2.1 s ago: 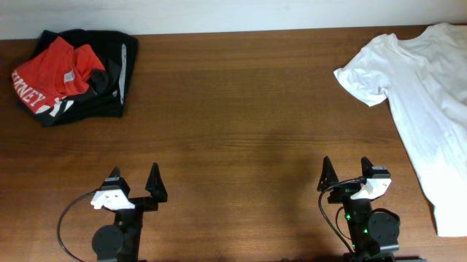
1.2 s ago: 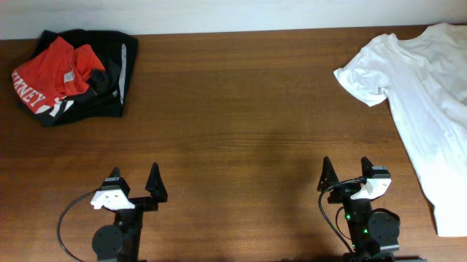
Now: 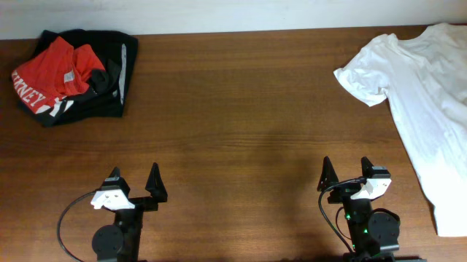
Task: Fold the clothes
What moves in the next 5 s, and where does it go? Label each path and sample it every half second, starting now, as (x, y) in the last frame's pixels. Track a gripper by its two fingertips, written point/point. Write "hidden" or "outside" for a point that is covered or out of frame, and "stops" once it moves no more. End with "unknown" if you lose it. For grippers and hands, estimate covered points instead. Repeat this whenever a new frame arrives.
robot's left gripper: (118, 168)/(152, 166) (118, 168)/(152, 166) (118, 168)/(152, 166) (117, 168)/(152, 166) (122, 160)/(159, 169) (154, 73)/(184, 111) (221, 49)/(239, 77) (216, 52)/(257, 72) (217, 77)/(250, 92) (145, 108)/(181, 111) (126, 114)/(163, 114)
robot's right gripper: (327, 157)/(362, 158) (308, 166)/(317, 166) (334, 153)/(357, 141) (381, 111)/(425, 129) (380, 144)/(418, 165) (376, 148)/(414, 170) (375, 154)/(413, 175) (375, 154)/(413, 175) (370, 133)/(405, 155) (358, 86)/(386, 96) (340, 68)/(364, 73)

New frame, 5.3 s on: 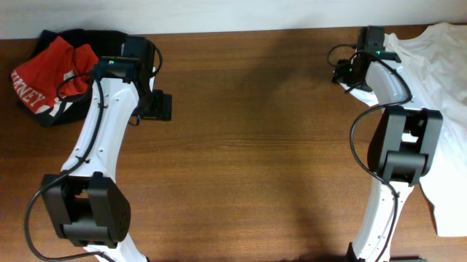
white t-shirt: (440, 106) (406, 111) (354, 119) (287, 137) stops
robot's left gripper: (126, 112)/(163, 113) (126, 112)/(163, 112) (126, 112)/(163, 112) (116, 113)/(153, 111) (118, 113)/(154, 111) (131, 113)/(166, 110) (135, 111)/(170, 107) (135, 112)/(170, 108) (136, 116)/(170, 112) (148, 120)/(180, 118) (163, 151)/(194, 152)
robot's right gripper: (337, 77)/(358, 82) (343, 85)/(344, 86) (240, 116)/(240, 116) (191, 152)/(206, 148) (285, 58)/(318, 69) (365, 114)/(415, 126) (406, 157)/(455, 185) (410, 130)/(452, 158) (457, 133)/outside (438, 134)/outside (438, 133)/outside

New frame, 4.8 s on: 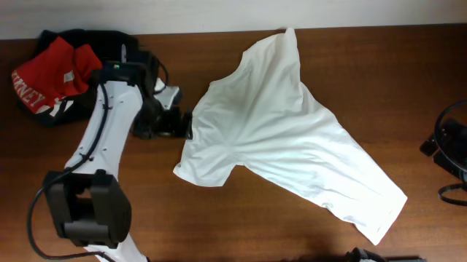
white t-shirt: (287, 137) (287, 137) (287, 137) (287, 136) (284, 136) (272, 138) (261, 139) (253, 139) (255, 129) (258, 115) (255, 116)
robot's left gripper: (159, 135)/(191, 136) (166, 155)/(194, 158) (175, 157)/(203, 163) (185, 163)/(185, 163) (162, 141)/(162, 141) (142, 143)/(142, 143) (142, 142)/(142, 142) (142, 143)/(142, 143) (144, 144)/(144, 144) (159, 140)/(159, 140) (165, 138)/(165, 138)
robot's right gripper: (438, 134)/outside (432, 132)/outside (431, 133)/outside (430, 132)/outside (414, 142)/(458, 170) (388, 167)/(422, 198) (327, 190)/(353, 210) (314, 185)/(336, 196) (340, 167)/(340, 168) (365, 111)/(398, 131) (351, 158)/(381, 175)

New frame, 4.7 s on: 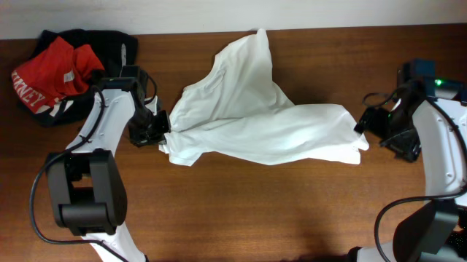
white t-shirt: (255, 116) (255, 116) (255, 116) (255, 116) (260, 114) (277, 103) (258, 105) (244, 103) (251, 92) (258, 82) (275, 84)
robot's left gripper: (165, 139)/(165, 139) (165, 138)/(165, 138) (165, 137)/(165, 137) (165, 136)/(165, 136) (164, 134)/(164, 134) (138, 62)/(138, 62) (91, 28)/(91, 28) outside outside (153, 48)/(153, 48) (179, 69)/(179, 69)
robot's right gripper: (360, 137)/(394, 157) (351, 156)/(377, 171) (350, 155)/(371, 167) (350, 158)/(364, 167) (357, 167)/(358, 167) (399, 103)/(399, 103) (416, 73)/(416, 73) (406, 8)/(406, 8) outside (374, 89)/(374, 89) (404, 91)/(404, 91)

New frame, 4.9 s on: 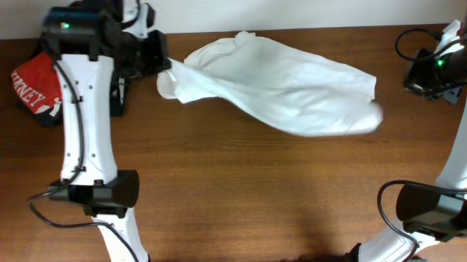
white t-shirt: (273, 83) (281, 90) (275, 92) (275, 92) (275, 92) (275, 92) (276, 94) (282, 102) (293, 115) (303, 125) (302, 119)
robot's left gripper: (172, 67)/(172, 67) (184, 79)/(184, 79) (178, 106)/(178, 106) (175, 106)/(175, 106) (174, 105)/(174, 105) (173, 105)/(173, 105) (173, 105)/(173, 105) (175, 106)/(175, 106) (195, 130)/(195, 130) (221, 159)/(221, 159) (196, 120)/(196, 120)
robot's right gripper: (404, 87)/(405, 88) (376, 138)/(382, 141) (336, 154)/(351, 163) (338, 149)/(351, 157) (336, 156)/(346, 162) (339, 158)/(344, 161) (336, 158)/(343, 162) (367, 172)/(367, 172) (399, 182)/(400, 182) (420, 193)/(420, 193) (425, 183)/(427, 185)

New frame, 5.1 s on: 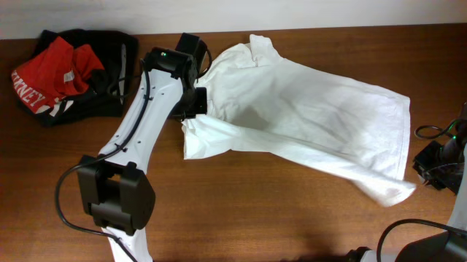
robot's left gripper: (191, 115)/(191, 115) (197, 111)/(197, 111) (196, 115)/(196, 115) (196, 115)/(196, 115) (196, 115)/(196, 115) (205, 98)/(205, 98) (211, 77)/(211, 77) (213, 82)/(217, 81) (204, 88)/(221, 88) (208, 108)/(208, 108) (194, 113)/(194, 113)
robot's right gripper: (425, 183)/(427, 185) (389, 192)/(402, 204) (384, 206)/(391, 218) (372, 212)/(380, 226) (372, 222)/(372, 222) (410, 206)/(410, 206) (407, 190)/(407, 191) (410, 162)/(411, 163) (394, 144)/(424, 171) (350, 145)/(363, 152) (338, 142)/(360, 153)

